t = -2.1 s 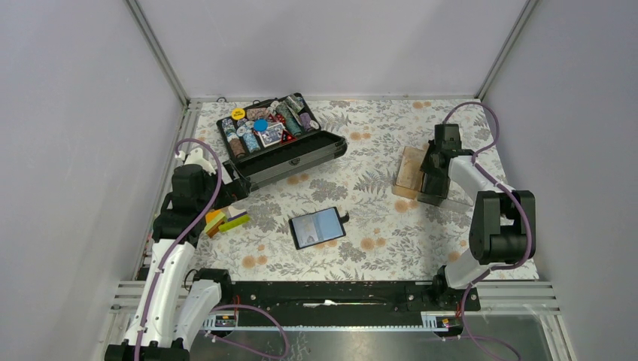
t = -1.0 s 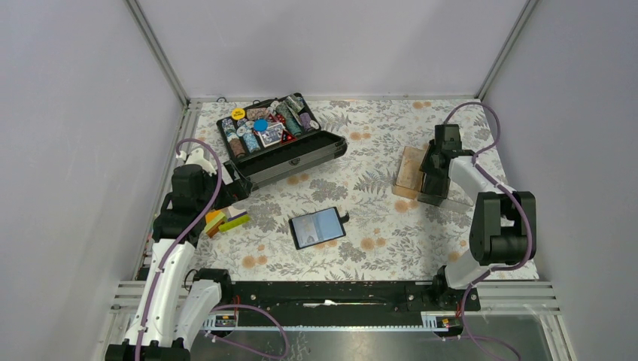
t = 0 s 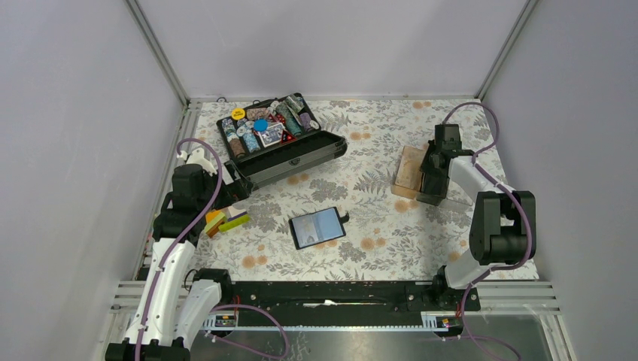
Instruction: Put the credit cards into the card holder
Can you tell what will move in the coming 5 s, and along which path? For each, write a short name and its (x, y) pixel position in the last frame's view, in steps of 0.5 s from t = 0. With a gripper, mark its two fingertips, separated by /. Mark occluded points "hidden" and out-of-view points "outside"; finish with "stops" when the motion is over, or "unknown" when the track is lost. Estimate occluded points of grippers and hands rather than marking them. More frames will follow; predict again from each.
black credit card: (434, 182) (434, 179) (439, 172) (377, 178) (329, 220) (324, 225) (323, 228) (322, 231) (319, 231) (316, 229) (315, 226)
robot's left gripper: (226, 194)/(251, 184) (226, 194)/(252, 184) (231, 202)/(255, 191) (265, 227)/(287, 220) (279, 236)/(295, 229) (282, 235)/(296, 228) (281, 236)/(295, 230) (282, 235)/(295, 229) (286, 231)/(297, 227) stops
robot's right gripper: (424, 170)/(426, 171) (427, 171)/(427, 171) (446, 160)/(446, 160) (383, 174)/(383, 174) (332, 218)/(332, 218) (328, 223)/(328, 223) (326, 225)/(326, 225) (326, 228)/(326, 228) (324, 229)/(324, 229) (321, 227)/(321, 227) (321, 223)/(321, 223)

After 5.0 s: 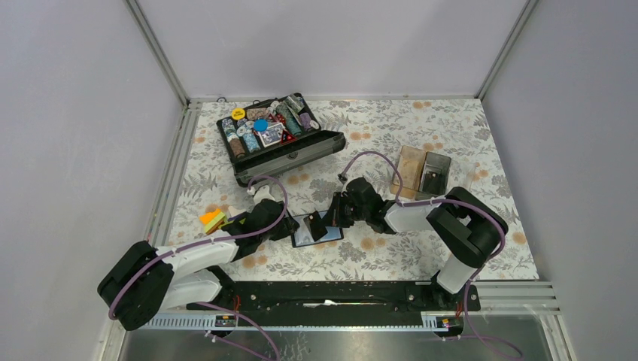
robot's left gripper: (289, 228)/(297, 225) (290, 228)/(297, 225) (289, 228)/(297, 225) (289, 232)/(296, 229) (301, 232)/(307, 230) (301, 232)/(307, 230) (292, 235)/(307, 230) (272, 219)/(298, 216) (252, 197)/(279, 196) (247, 196)/(274, 193) (246, 196)/(273, 193)
robot's right gripper: (321, 223)/(321, 223) (318, 223)/(318, 223) (314, 224)/(318, 224) (317, 224)/(328, 224) (314, 228)/(326, 226) (312, 229)/(321, 227) (311, 228)/(328, 224) (361, 189)/(386, 188) (409, 170)/(431, 176) (410, 170)/(426, 174) (411, 168)/(423, 172)

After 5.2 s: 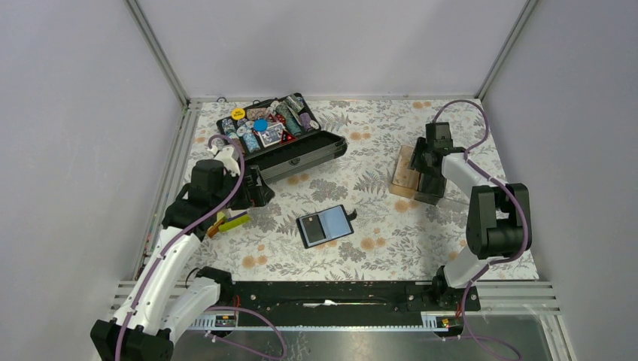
robot's right gripper: (412, 167)/(423, 170) (417, 166)/(420, 167) (421, 164)/(421, 164) (423, 164)/(423, 164) (423, 165)/(423, 165) (426, 163)/(426, 163) (421, 169)/(421, 169) (422, 170)/(422, 170) (416, 169)/(420, 170) stops

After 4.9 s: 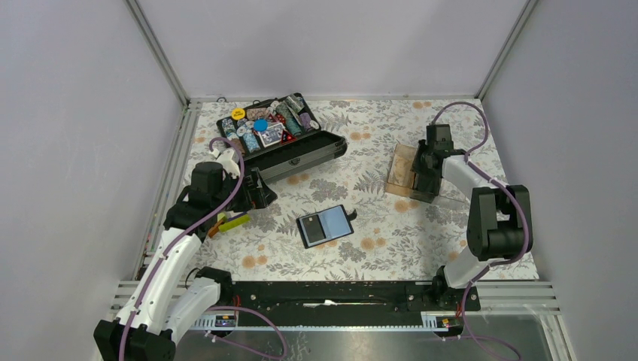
black credit card: (426, 179) (424, 179) (425, 175) (391, 166) (346, 192) (333, 196) (324, 208) (314, 222) (314, 228) (315, 231) (325, 236)
robot's left gripper: (251, 198)/(275, 195) (251, 198)/(275, 195) (251, 198)/(275, 195) (271, 203)/(292, 202) (314, 211)/(327, 213) (323, 201)/(329, 201) (324, 202)/(324, 202) (310, 221)/(310, 221) (315, 227)/(315, 227) (315, 230)/(315, 230) (323, 234)/(323, 234)
robot's right gripper: (413, 169)/(417, 170) (419, 168)/(419, 168) (428, 164)/(428, 164) (397, 164)/(397, 164) (351, 195)/(351, 195) (341, 200)/(341, 200) (336, 202)/(338, 202) (350, 209)/(361, 208) (353, 214)/(364, 212) (354, 211)/(354, 211) (368, 218)/(368, 218)

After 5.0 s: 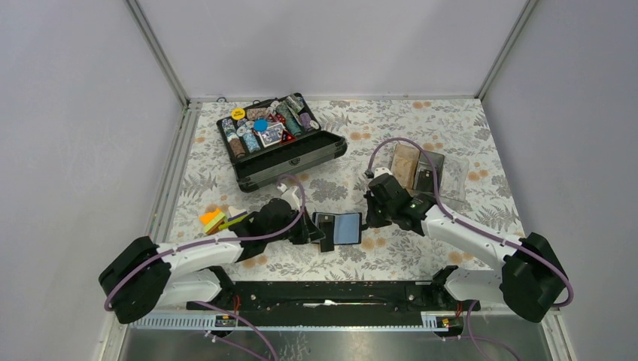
robot's left gripper: (324, 234)/(324, 234) (330, 235)/(330, 235) (334, 230)/(334, 230) stops
robot's right gripper: (368, 219)/(368, 219) (376, 225)/(376, 225) stops

